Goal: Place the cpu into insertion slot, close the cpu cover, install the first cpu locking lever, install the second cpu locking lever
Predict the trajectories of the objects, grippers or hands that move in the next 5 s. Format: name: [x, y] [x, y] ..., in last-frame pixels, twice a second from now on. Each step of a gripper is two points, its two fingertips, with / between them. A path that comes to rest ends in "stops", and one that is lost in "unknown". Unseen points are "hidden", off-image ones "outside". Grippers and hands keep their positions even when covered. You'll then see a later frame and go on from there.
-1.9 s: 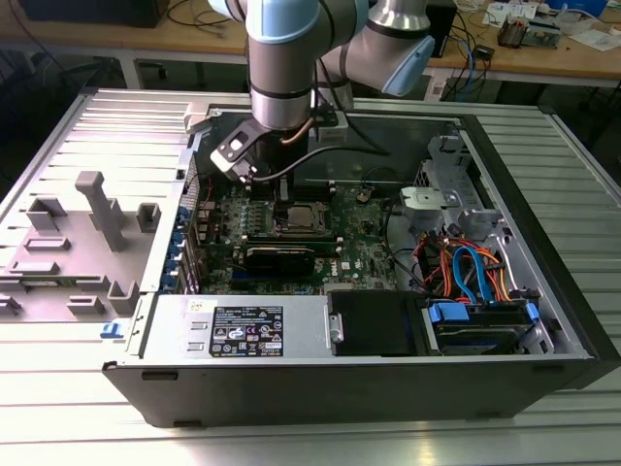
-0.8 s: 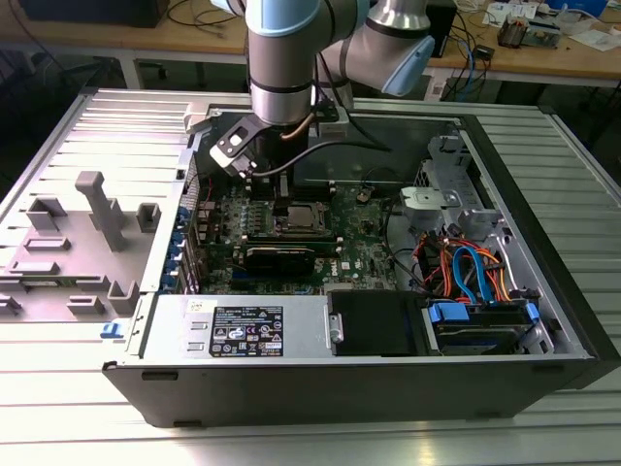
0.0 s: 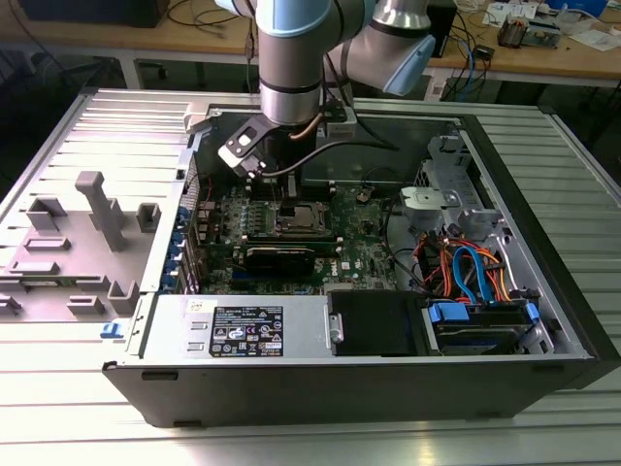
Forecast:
gripper: [287, 214]/[287, 214] [296, 214]/[296, 214] [305, 214]/[305, 214] [306, 214]/[306, 214] [304, 214]/[304, 214] [304, 213]/[304, 213] [304, 212]/[304, 212] [304, 212]/[304, 212] [304, 212]/[304, 211] [305, 209]/[305, 208] [305, 206]/[305, 206]

